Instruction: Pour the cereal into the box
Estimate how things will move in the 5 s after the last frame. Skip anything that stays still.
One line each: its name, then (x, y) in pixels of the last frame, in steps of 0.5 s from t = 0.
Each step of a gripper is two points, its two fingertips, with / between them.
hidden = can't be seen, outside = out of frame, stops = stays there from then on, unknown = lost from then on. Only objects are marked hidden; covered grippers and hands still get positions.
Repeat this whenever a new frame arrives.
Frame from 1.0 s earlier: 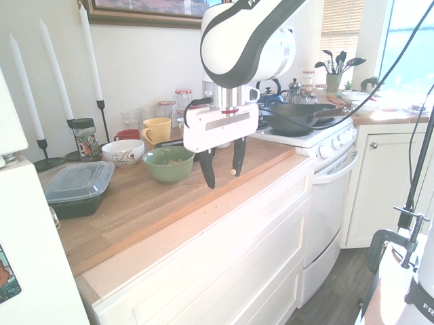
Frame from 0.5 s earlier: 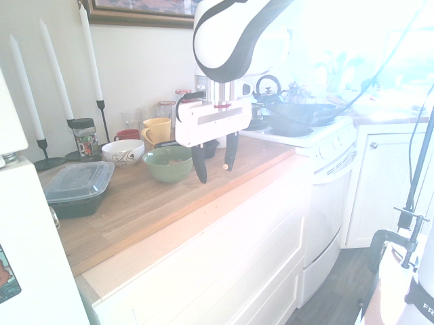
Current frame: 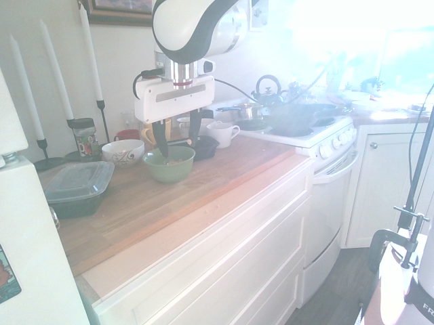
green bowl: (169, 164) (169, 164) (169, 164) (168, 164) (166, 162) (164, 155) (163, 148) (166, 140) (171, 131) (177, 123) (178, 118)
cereal pieces: (174, 163) (174, 163) (174, 163) (173, 163) (171, 164) hidden hidden hidden hidden hidden (194, 144)
robot gripper: (166, 157)/(192, 146) (136, 158)/(162, 148) (136, 180)/(161, 168) (141, 185)/(161, 173) (144, 178)/(158, 170) (143, 167)/(153, 160) (141, 155)/(149, 151) (144, 143)/(151, 141) (151, 128)/(158, 129) (158, 114)/(165, 117) (162, 105)/(168, 110)

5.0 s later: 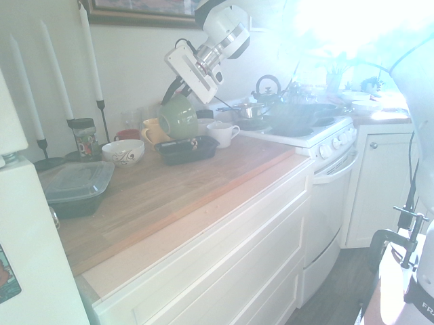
green bowl: (178, 118) (177, 118) (176, 116) (176, 114) (176, 109) (173, 112) (169, 126) (161, 154) (162, 165) (163, 169) (162, 170)
robot gripper: (162, 105)/(168, 110) (161, 104)/(166, 108) (160, 102)/(166, 106) (160, 100)/(166, 104) (158, 100)/(165, 102) (152, 114)/(160, 113) (151, 137)/(157, 132) (144, 171)/(149, 164) (147, 181)/(153, 173) (149, 187)/(154, 177) (148, 188)/(154, 175)

